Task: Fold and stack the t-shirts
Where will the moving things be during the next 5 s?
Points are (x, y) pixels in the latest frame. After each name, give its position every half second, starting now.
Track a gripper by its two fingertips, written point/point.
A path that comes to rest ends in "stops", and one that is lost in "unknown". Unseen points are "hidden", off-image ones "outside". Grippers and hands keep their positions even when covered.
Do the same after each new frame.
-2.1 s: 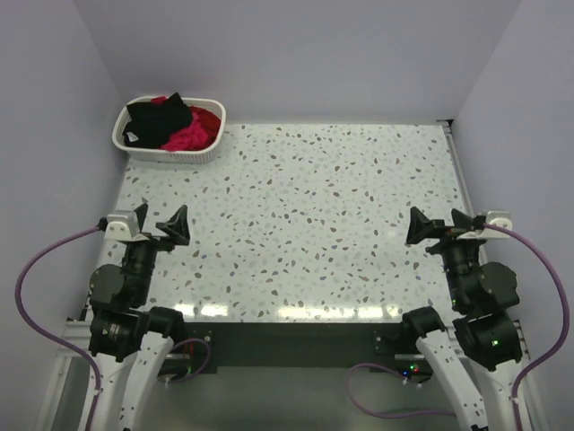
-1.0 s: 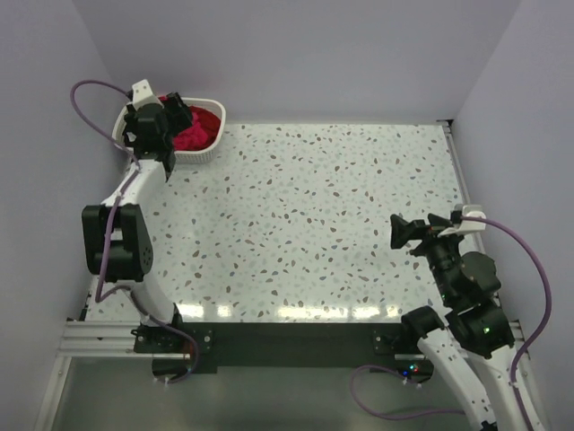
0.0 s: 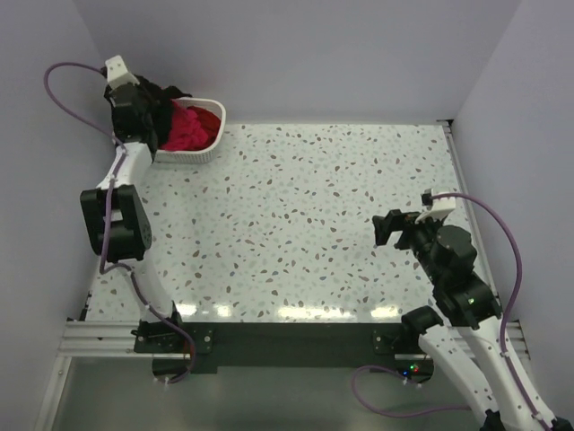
black t-shirt: (149, 110) (236, 146) (323, 182) (334, 221) (334, 221) (332, 222) (324, 225) stops
robot's left gripper: (141, 86)/(141, 85) (223, 6)/(224, 6) (252, 82)/(263, 86) (209, 191)/(234, 191) (214, 228)/(240, 228) (204, 224)/(231, 223) (201, 226)/(227, 223) (222, 244)/(242, 241) (233, 254)/(250, 252) (243, 251)/(252, 250) (233, 233)/(233, 233)
robot's right gripper: (374, 215)/(407, 212) (373, 210)/(406, 207) (374, 212)/(407, 209) (346, 226)/(374, 222) (316, 252)/(340, 245) (287, 264)/(308, 256) (235, 256)/(255, 247) (325, 229)/(349, 225) (352, 243)/(377, 240) (354, 246)/(379, 243) (375, 243)/(393, 247)

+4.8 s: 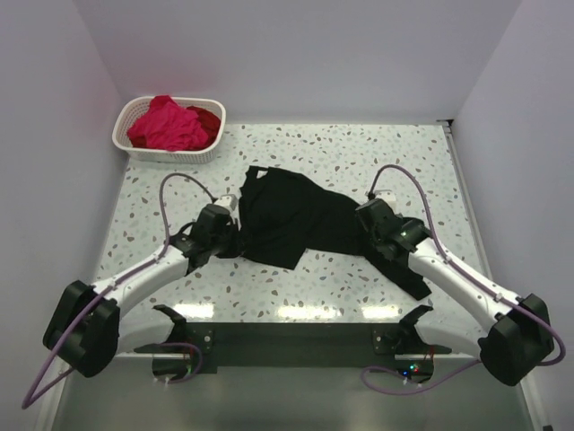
black t-shirt: (323, 225) (319, 223) (310, 207) (307, 204) (307, 204) (307, 204) (307, 204) (305, 205) (293, 168) (278, 160) (287, 238)
robot's left gripper: (244, 247)/(244, 247) (221, 225)/(221, 225) (203, 219)/(203, 219) (207, 221)/(207, 221) (206, 220)/(206, 220) (206, 220)/(206, 220) (206, 220)/(206, 220) (207, 216)/(207, 216) (179, 109)/(179, 109) (36, 92)/(36, 92) (90, 70)/(90, 70)
robot's right gripper: (364, 245)/(385, 245) (381, 246)/(390, 249) (368, 190)/(377, 194) (392, 218)/(406, 224) (390, 240)/(403, 247) (390, 240)/(403, 247) (391, 242)/(403, 249) (395, 244)/(395, 244) (425, 134)/(425, 134) (539, 128)/(539, 128) (511, 129)/(511, 129)

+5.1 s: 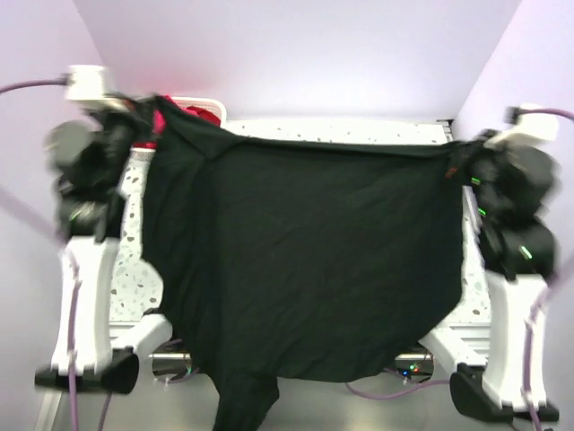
black t-shirt: (292, 259) (298, 260) (299, 257) (300, 260) (302, 266) (303, 271) stops
robot's left gripper: (155, 97)/(155, 97) (213, 166)/(213, 166) (217, 155)/(217, 155) (209, 169)/(209, 169) (207, 203)/(207, 203) (217, 241)/(217, 241) (215, 242)/(215, 242) (211, 230)/(211, 230) (210, 238)/(210, 238) (213, 243)/(213, 243) (208, 234)/(208, 234)
robot's right gripper: (458, 143)/(458, 143) (395, 192)/(395, 192) (395, 171)/(395, 171) (403, 187)/(403, 187) (408, 201)/(408, 201) (409, 210)/(409, 210) (408, 219)/(408, 219) (410, 220)/(410, 220) (406, 228)/(411, 230) (405, 212)/(415, 216) (403, 231)/(409, 233)

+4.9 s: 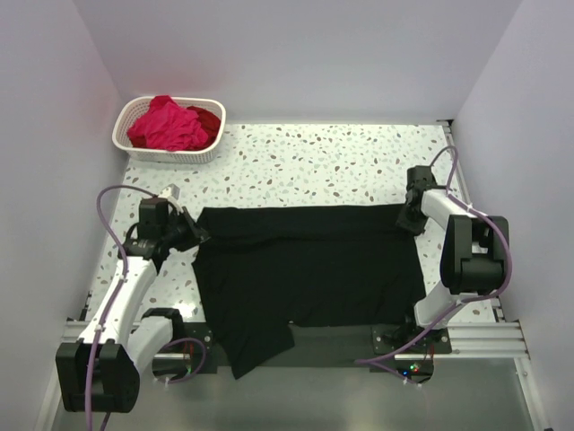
robot's right gripper: (403, 231)/(409, 233) (403, 223)/(412, 228) (411, 231)/(414, 233) (403, 229)/(407, 233) (399, 226)/(403, 231) (395, 220)/(400, 226) (401, 227)/(401, 227) (412, 233)/(413, 233) (414, 227)/(419, 231) (396, 196)/(404, 203) (372, 199)/(387, 207)

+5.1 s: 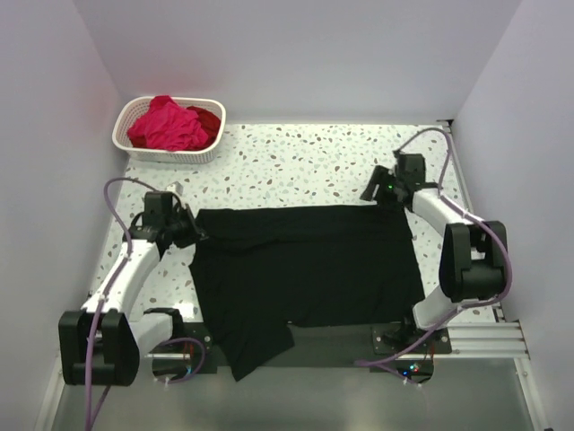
robot's left gripper: (207, 235)/(207, 235) (213, 201)/(213, 201) (216, 205)/(216, 205) (216, 205)/(216, 205) (215, 205)/(215, 205) (212, 202)/(212, 202) (214, 240)/(214, 240) (216, 261)/(216, 261) (216, 265)/(216, 265) (222, 277)/(222, 277) (227, 282)/(227, 282)
robot's right gripper: (361, 196)/(376, 202) (278, 218)/(287, 213) (241, 235)/(247, 227) (246, 233)/(252, 226) (251, 230)/(251, 230) (250, 229)/(250, 229) (264, 251)/(264, 251) (267, 259)/(267, 259) (268, 262)/(268, 262) (272, 258)/(272, 258) (272, 257)/(272, 257)

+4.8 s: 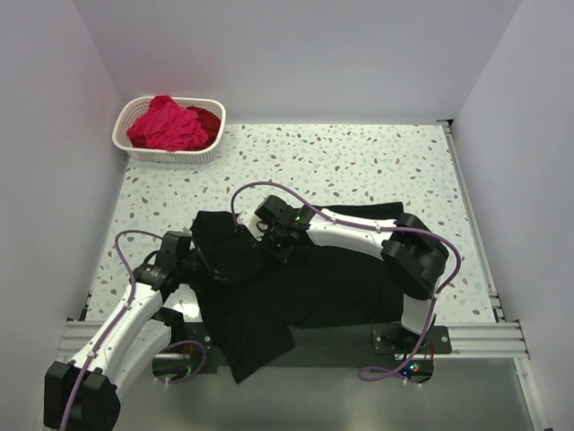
black t-shirt: (301, 274) (301, 275) (301, 276) (301, 276) (302, 274) (308, 268) (311, 266) (311, 266) (308, 259) (306, 251) (308, 248)
robot's left gripper: (225, 278)/(225, 278) (227, 284)/(230, 281) (195, 240)/(207, 231) (189, 227)/(200, 220) (198, 220)/(200, 219) (194, 206)/(195, 206) (205, 206)/(212, 201) (214, 219)/(219, 217) (208, 210)/(208, 210) (208, 193)/(214, 190) (197, 180)/(211, 173)
robot's right gripper: (272, 257)/(272, 257) (270, 262)/(274, 253) (318, 205)/(332, 199) (383, 197)/(394, 201) (389, 206)/(396, 209) (399, 197)/(405, 201) (399, 197)/(404, 201) (399, 197)/(405, 201) (398, 196)/(404, 199) (397, 186)/(404, 190) (384, 178)/(396, 183)

